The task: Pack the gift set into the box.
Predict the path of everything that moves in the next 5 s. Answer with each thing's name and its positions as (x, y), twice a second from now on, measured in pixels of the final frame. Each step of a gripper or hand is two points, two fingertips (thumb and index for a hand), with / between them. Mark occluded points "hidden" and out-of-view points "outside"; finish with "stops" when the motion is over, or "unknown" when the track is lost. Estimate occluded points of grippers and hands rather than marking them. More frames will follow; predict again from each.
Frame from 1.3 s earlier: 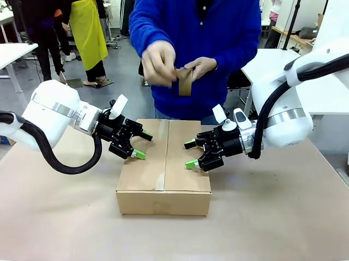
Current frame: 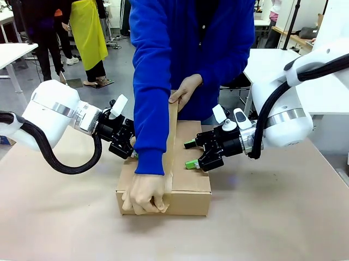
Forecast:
brown packing tape roll: (171, 102) (171, 103) (170, 103) (170, 103) (170, 103) (170, 105) (172, 117) (188, 111) (210, 110) (215, 117) (219, 121)
brown packing tape strip: (167, 155) (166, 157) (166, 157) (166, 158) (166, 158) (166, 158) (165, 162) stops
hand on the left: (162, 209)/(157, 212) (177, 209)/(156, 208) (182, 185)/(163, 204) (186, 160)/(170, 189) (187, 134)/(173, 160) (188, 118)/(173, 142) (182, 108)/(175, 128) (186, 110)/(177, 120) (181, 120)/(174, 128) (155, 120)/(149, 129) outside
hand on the right: (170, 101)/(177, 111) (170, 101)/(177, 112) (170, 101)/(177, 112) (170, 102)/(176, 113) (170, 102)/(177, 113) (171, 103)/(177, 113) (174, 109)/(179, 120) (184, 105)/(193, 115) (205, 107)/(214, 113) (213, 113)/(219, 120) (214, 119)/(221, 123)
robot's left gripper: (145, 157)/(152, 139) (145, 157)/(152, 139) (145, 157)/(152, 139) (145, 157)/(152, 139) (145, 158)/(152, 140) (145, 158)/(152, 140) (145, 158)/(152, 140) (145, 158)/(152, 140) (145, 158)/(152, 139) (144, 157)/(151, 138) (57, 125)/(75, 103)
robot's right gripper: (185, 148)/(186, 165) (185, 148)/(186, 165) (185, 148)/(186, 165) (185, 148)/(186, 165) (185, 148)/(186, 165) (185, 148)/(186, 165) (185, 148)/(186, 165) (185, 148)/(186, 165) (185, 148)/(186, 165) (185, 146)/(186, 164) (252, 110)/(254, 126)

